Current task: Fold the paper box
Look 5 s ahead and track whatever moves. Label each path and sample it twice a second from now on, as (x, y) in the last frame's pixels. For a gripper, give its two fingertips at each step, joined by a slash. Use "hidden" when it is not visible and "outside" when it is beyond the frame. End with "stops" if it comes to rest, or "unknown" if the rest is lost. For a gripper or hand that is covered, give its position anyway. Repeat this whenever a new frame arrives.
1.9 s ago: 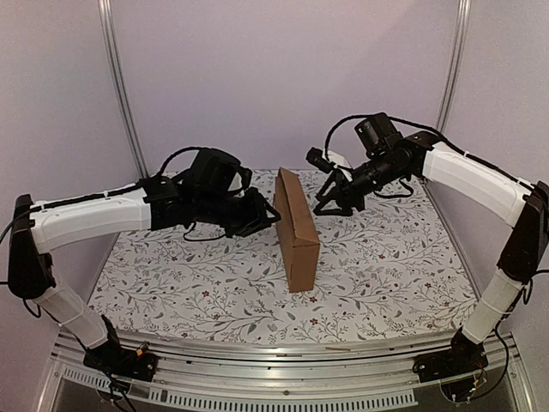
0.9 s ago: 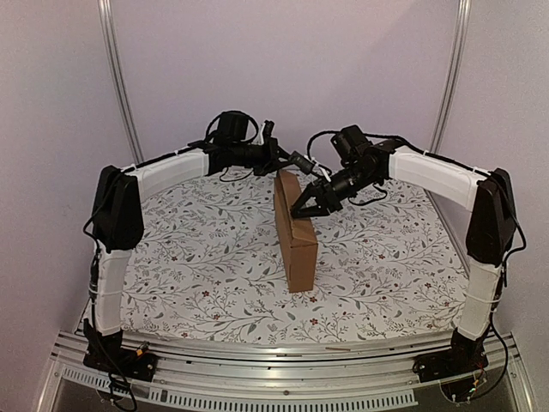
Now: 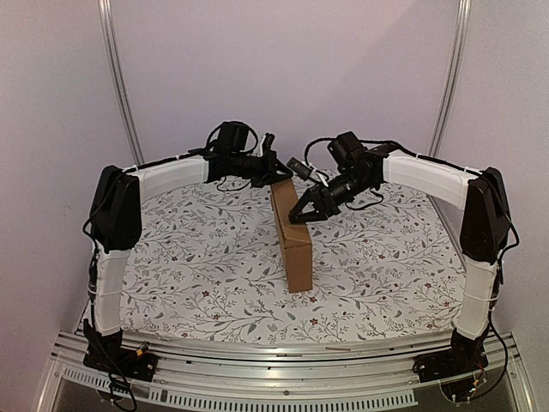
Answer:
brown cardboard box: (293, 234) (293, 234) (292, 234) (292, 234) (291, 234) (290, 234) (288, 235) (285, 238) (292, 236) (300, 235) (304, 235)
robot's left gripper: (292, 176)/(292, 175) (292, 175)/(293, 175) (292, 175)/(293, 175) (292, 175)/(292, 175) (292, 175)/(292, 175) (292, 175)/(292, 175) (291, 176)/(292, 175) (292, 176)/(292, 176) (295, 177)/(295, 176) (300, 179)/(300, 179) (302, 182)/(302, 182)
robot's right gripper: (292, 222)/(291, 218) (295, 239)/(293, 232) (295, 245)/(294, 233) (291, 247)/(289, 237) (287, 247)/(286, 238) (287, 247)/(286, 237) (280, 246)/(279, 240) (269, 248)/(268, 244) (285, 252)/(284, 249) (297, 256)/(295, 249) (310, 254)/(308, 245)

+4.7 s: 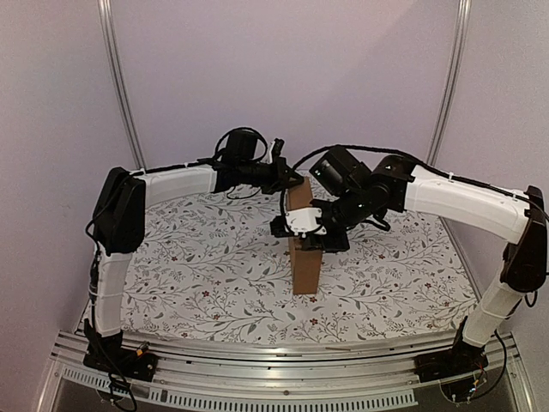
robot's left gripper: (302, 182)/(302, 182) (302, 183)/(302, 182) (302, 183)/(302, 182) (302, 182)/(302, 182) (300, 166)/(301, 165) (260, 156)/(263, 155) (246, 188)/(249, 187) (246, 193)/(248, 193) (246, 200)/(248, 200) (246, 201)/(248, 201) (270, 198)/(286, 196)
robot's right gripper: (306, 255)/(304, 247) (321, 263)/(319, 253) (308, 234)/(308, 232) (296, 249)/(296, 248) (318, 202)/(318, 196) (305, 156)/(306, 156) (294, 175)/(294, 175) (298, 164)/(298, 164) (291, 177)/(291, 177) (306, 167)/(310, 166) (333, 195)/(341, 190)

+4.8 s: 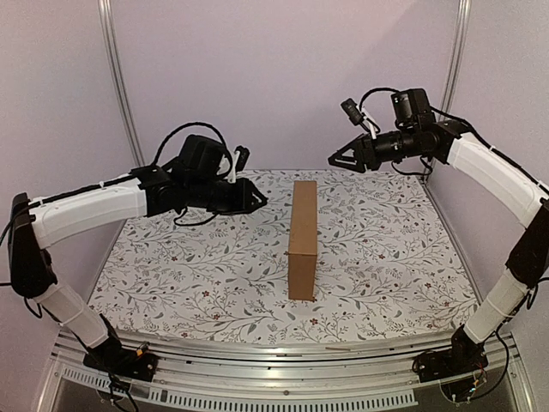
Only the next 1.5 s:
brown cardboard box: (303, 240) (303, 240) (329, 269) (340, 268)
robot's left gripper: (259, 203)/(266, 202) (286, 212)/(313, 213) (345, 245)/(370, 260) (290, 210)/(326, 233)
robot's right gripper: (330, 162)/(336, 157) (347, 218)/(354, 211) (421, 202)/(431, 202) (423, 194)/(442, 188)

